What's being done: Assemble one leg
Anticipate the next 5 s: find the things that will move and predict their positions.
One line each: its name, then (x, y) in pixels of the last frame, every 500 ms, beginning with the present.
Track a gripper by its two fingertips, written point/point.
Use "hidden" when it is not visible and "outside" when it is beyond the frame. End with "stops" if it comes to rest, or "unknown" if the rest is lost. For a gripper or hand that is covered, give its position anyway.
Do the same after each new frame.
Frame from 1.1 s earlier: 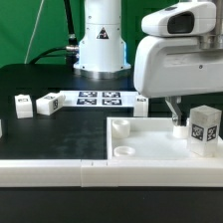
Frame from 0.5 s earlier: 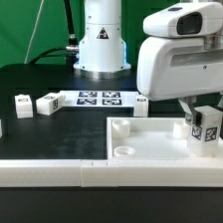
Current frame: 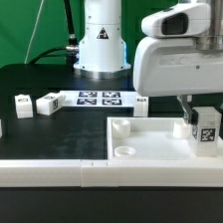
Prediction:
gripper: (196, 122)/(217, 121) (195, 121)/(215, 124) (198, 119)/(210, 125) (201, 119)/(208, 126) (193, 116)/outside (188, 119)/outside (181, 123)/outside (194, 123)/(215, 121) (192, 122)/(213, 124) (194, 119)/(208, 125) (198, 118)/(204, 125)

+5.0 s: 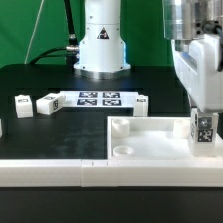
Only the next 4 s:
white table leg with markers: (203, 133) (204, 133) (204, 133) (204, 133) (204, 133) (201, 133) (185, 132) (181, 131) (180, 131)
white square tabletop: (160, 144) (160, 144) (160, 144) (160, 144) (160, 144) (158, 143) (147, 139) (144, 139) (144, 139)
gripper: (198, 118)/(204, 125) (196, 115)/(209, 128) (184, 117)/(221, 127) (183, 119)/outside (183, 123)/(221, 122) (191, 122)/(212, 123) (179, 120)/(199, 124) (169, 119)/(189, 125) (161, 117)/(199, 127)

